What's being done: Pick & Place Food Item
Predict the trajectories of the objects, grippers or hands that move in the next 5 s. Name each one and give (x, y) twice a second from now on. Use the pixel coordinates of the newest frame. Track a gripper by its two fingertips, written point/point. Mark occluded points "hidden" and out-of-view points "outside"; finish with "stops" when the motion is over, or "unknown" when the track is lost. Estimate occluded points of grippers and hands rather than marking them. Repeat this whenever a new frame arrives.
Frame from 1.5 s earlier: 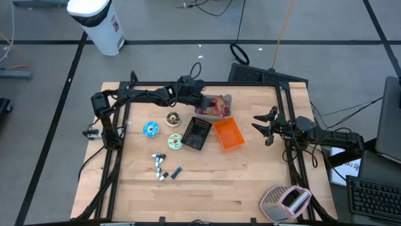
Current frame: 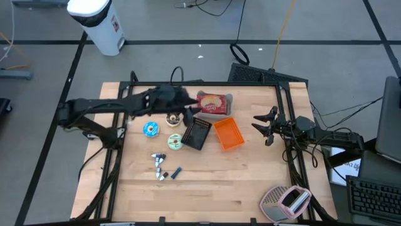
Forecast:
chocolate donut: (173, 119) (173, 119) (173, 119) (173, 119) (173, 119) (173, 119) (173, 119) (173, 119) (173, 119) (173, 119) (183, 115)
robot's left gripper: (199, 102)/(202, 109) (183, 116)/(188, 125) (183, 132)/(187, 140) (170, 122)/(174, 129) (169, 116)/(174, 121) (168, 113)/(172, 116) (166, 112)/(171, 114) (165, 112)/(171, 114) (166, 117)/(172, 120) (169, 117)/(170, 118) (180, 111)/(180, 112)

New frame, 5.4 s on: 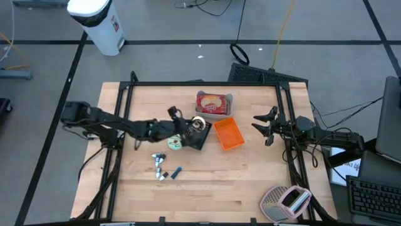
blue donut: (150, 129) (150, 129) (150, 129) (150, 129) (150, 129) (150, 129) (150, 129) (152, 129) (155, 130) (160, 131) (164, 131)
robot's left gripper: (195, 120)/(195, 121) (194, 121)/(195, 121) (195, 123)/(195, 124) (193, 121)/(195, 127) (192, 115)/(195, 121) (152, 114)/(158, 117) (143, 127)/(152, 128) (140, 128)/(150, 129) (155, 127)/(162, 130) stops

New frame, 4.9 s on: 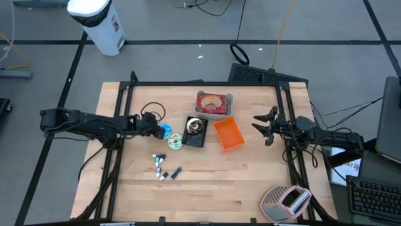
blue donut: (164, 131) (165, 129) (176, 120) (196, 129) stops
robot's left gripper: (156, 129)/(162, 131) (161, 127)/(161, 127) (171, 115)/(171, 115) (195, 126)/(196, 127) (193, 127)/(193, 127) (196, 127)/(196, 128) (195, 127)/(196, 129) (194, 123)/(200, 131) (180, 120)/(187, 129) (168, 134)/(174, 140) (165, 133)/(171, 137)

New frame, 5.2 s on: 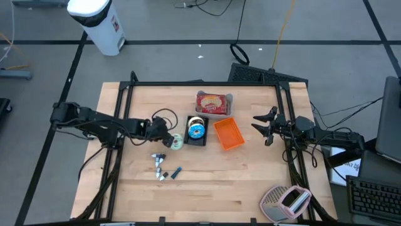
mint green donut: (175, 142) (175, 142) (175, 142) (175, 140) (175, 139) (183, 138) (190, 137) (194, 137) (197, 137) stops
robot's left gripper: (164, 133)/(171, 137) (167, 133)/(174, 138) (168, 135)/(175, 140) (170, 137)/(175, 141) (173, 136)/(173, 136) (178, 127)/(178, 127) (190, 133)/(191, 134) (196, 134)/(197, 134) stops

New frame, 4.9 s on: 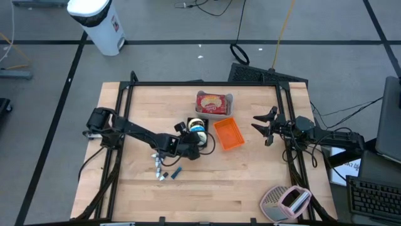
robot's left gripper: (196, 134)/(197, 136) (193, 130)/(197, 139) (182, 126)/(189, 137) (158, 162)/(168, 170) (172, 171)/(179, 181) (171, 171)/(178, 179) (175, 170)/(178, 174) (196, 158)/(197, 160) (176, 144)/(176, 145) (163, 138)/(168, 145) (165, 137)/(170, 146)
robot's right gripper: (252, 124)/(253, 118) (252, 124)/(253, 118) (252, 124)/(253, 118) (252, 124)/(253, 118) (252, 124)/(253, 118) (252, 124)/(253, 118) (251, 124)/(253, 118) (252, 124)/(253, 118) (252, 123)/(253, 118) (254, 116)/(256, 112) (254, 116)/(256, 112)

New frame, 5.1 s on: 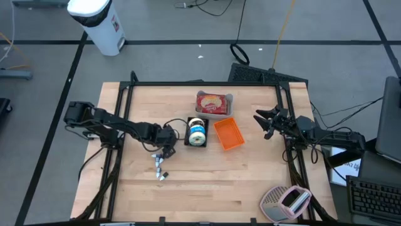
dark tube with blue cap: hidden hidden hidden (203, 129) (208, 132) (209, 132) (209, 132) (209, 132) (214, 133) (227, 136) hidden
robot's left gripper: (164, 138)/(169, 146) (166, 141)/(167, 142) (186, 133)/(186, 135) (204, 129)/(205, 131) (209, 133)/(209, 135) (208, 134)/(209, 136) (208, 134)/(208, 136) (208, 133)/(208, 136) (194, 126)/(196, 138) (177, 129)/(183, 139) (170, 138)/(175, 146)
robot's right gripper: (254, 116)/(256, 112) (254, 116)/(256, 111) (252, 121)/(252, 116) (236, 125)/(238, 118) (219, 125)/(220, 118) (206, 132)/(207, 121) (206, 130)/(206, 126) (206, 131)/(206, 129) (212, 132)/(212, 129) (224, 136)/(225, 134) (221, 136)/(223, 129)

